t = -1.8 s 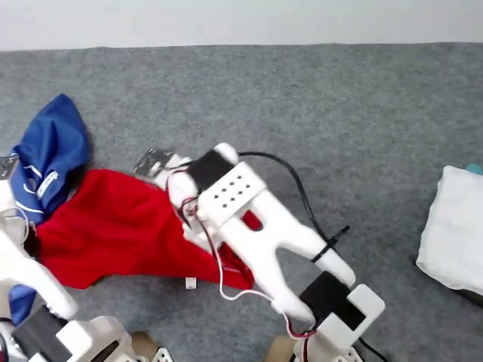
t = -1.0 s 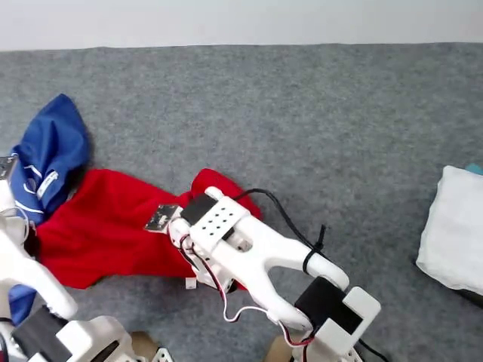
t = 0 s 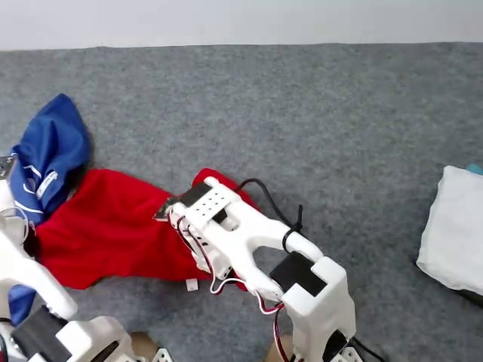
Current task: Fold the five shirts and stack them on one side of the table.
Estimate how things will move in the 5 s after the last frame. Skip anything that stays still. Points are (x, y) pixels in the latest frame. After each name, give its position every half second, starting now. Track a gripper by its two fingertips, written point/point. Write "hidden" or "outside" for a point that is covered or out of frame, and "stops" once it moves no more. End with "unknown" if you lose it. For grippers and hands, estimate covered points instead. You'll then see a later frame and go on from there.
red T-shirt: (143, 231) (136, 213) (164, 183) (164, 141) (165, 152) (181, 180) (200, 208) (219, 237) (213, 235) stops
left gripper: (38, 243)/(35, 247) (26, 209)/(24, 213) (13, 126)/(17, 124) outside outside outside outside (142, 173)/(137, 178) (124, 167)/(120, 172) stops
right gripper: (231, 276)/(236, 271) (237, 222)/(241, 216) (297, 143)/(302, 138) (352, 100)/(357, 97) (366, 107)/(372, 103) (356, 136)/(362, 132) (344, 167)/(349, 164) (331, 199)/(336, 195) (333, 205)/(350, 197) (324, 234)/(338, 214) (310, 254)/(318, 227)

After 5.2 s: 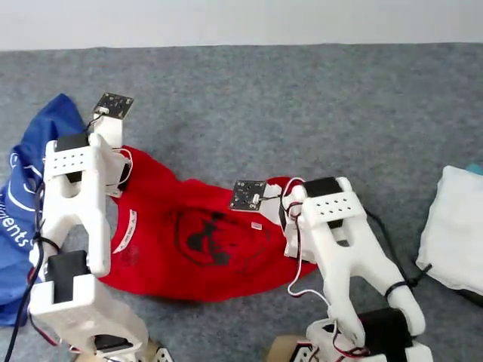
red T-shirt: (210, 232) (210, 232) (210, 232) (211, 222) (207, 208) (199, 192) (195, 188) (211, 230) (217, 253) stops
left gripper: (123, 167)/(119, 172) (123, 167)/(119, 172) (123, 167)/(119, 172) (117, 145)/(113, 148) (86, 127)/(83, 130) (38, 113)/(39, 116) (14, 111)/(16, 113) (85, 154)/(83, 157) (123, 192)/(119, 196) (120, 211)/(126, 228) (114, 218)/(126, 245)
right gripper: (303, 254)/(309, 228) (303, 238)/(306, 228) (310, 226)/(313, 221) (316, 163)/(320, 158) (346, 129)/(350, 128) (391, 116)/(395, 119) (417, 114)/(421, 119) (364, 157)/(369, 156) (330, 185)/(334, 181) (321, 188)/(325, 185) (321, 186)/(326, 183)

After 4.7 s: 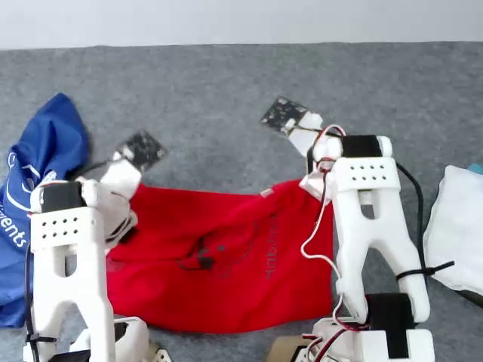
left gripper: (113, 215)/(127, 240) (114, 220)/(125, 248) (114, 225)/(123, 256) (115, 230)/(121, 264) (117, 233)/(121, 263) (119, 236)/(121, 262) (120, 238)/(120, 260) (119, 238)/(119, 257) (117, 238)/(117, 253) (117, 237)/(117, 249) (114, 223)/(114, 234)

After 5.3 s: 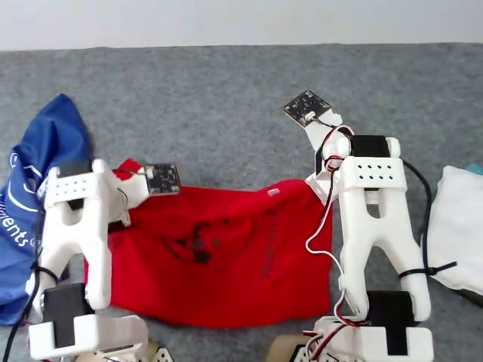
red T-shirt: (213, 249) (211, 244) (211, 244) (211, 244) (209, 240) (202, 223) (189, 187) (176, 151) (184, 159) (197, 180) (210, 200)
left gripper: (112, 214)/(112, 225) (113, 201)/(113, 214) (113, 198)/(117, 222) (113, 199)/(117, 222) (111, 193)/(114, 207) (99, 165)/(100, 172) (72, 107)/(74, 112) (45, 48)/(48, 53) (48, 53)/(51, 58) (60, 74)/(63, 79) (71, 95)/(74, 100)
right gripper: (323, 187)/(328, 183) (323, 187)/(328, 183) (323, 187)/(328, 183) (323, 187)/(328, 183) (323, 187)/(328, 183) (328, 171)/(332, 167) (339, 130)/(344, 126) (351, 90)/(356, 85) (356, 95)/(362, 90) (360, 112)/(366, 107) (365, 128)/(370, 124)

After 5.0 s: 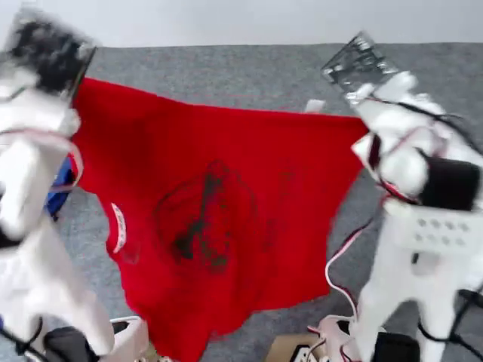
red T-shirt: (210, 200) (219, 209) (224, 177) (229, 170) (226, 191) (225, 208) (225, 214) stops
left gripper: (71, 95)/(74, 100) (115, 108)/(118, 112) (122, 68)/(125, 73) (131, 69)/(134, 74) (126, 117)/(128, 121) (131, 221)/(133, 226) (133, 265)/(134, 272) (142, 273)/(143, 280) (134, 260)/(141, 281) (125, 241)/(141, 264) (113, 192)/(140, 208)
right gripper: (365, 128)/(370, 124) (334, 128)/(338, 124) (331, 80)/(335, 76) (333, 84)/(338, 81) (339, 141)/(344, 137) (350, 181)/(355, 177) (351, 209)/(356, 205) (358, 215)/(363, 211) (361, 212)/(377, 200) (357, 204)/(376, 192) (328, 173)/(349, 164)

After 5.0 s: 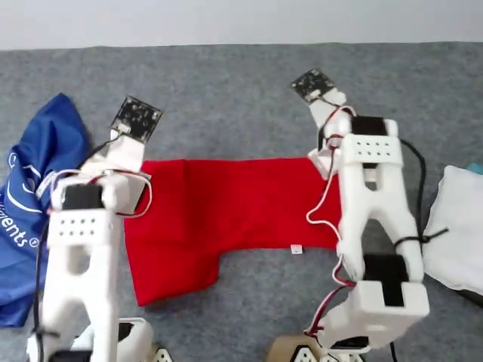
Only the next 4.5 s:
left gripper: (113, 192)/(140, 208) (132, 177)/(149, 186) (122, 185)/(138, 194) (112, 173)/(127, 181) (125, 166)/(140, 173) (130, 166)/(143, 171) (128, 162)/(142, 167) (126, 159)/(141, 163) (84, 175)/(100, 181) (29, 201)/(45, 207)
right gripper: (328, 173)/(349, 164) (314, 183)/(332, 174) (326, 170)/(343, 163) (335, 158)/(351, 152) (320, 155)/(337, 150) (327, 165)/(340, 161) (338, 166)/(352, 161) (349, 167)/(363, 161) (329, 184)/(344, 175) (293, 198)/(309, 186)

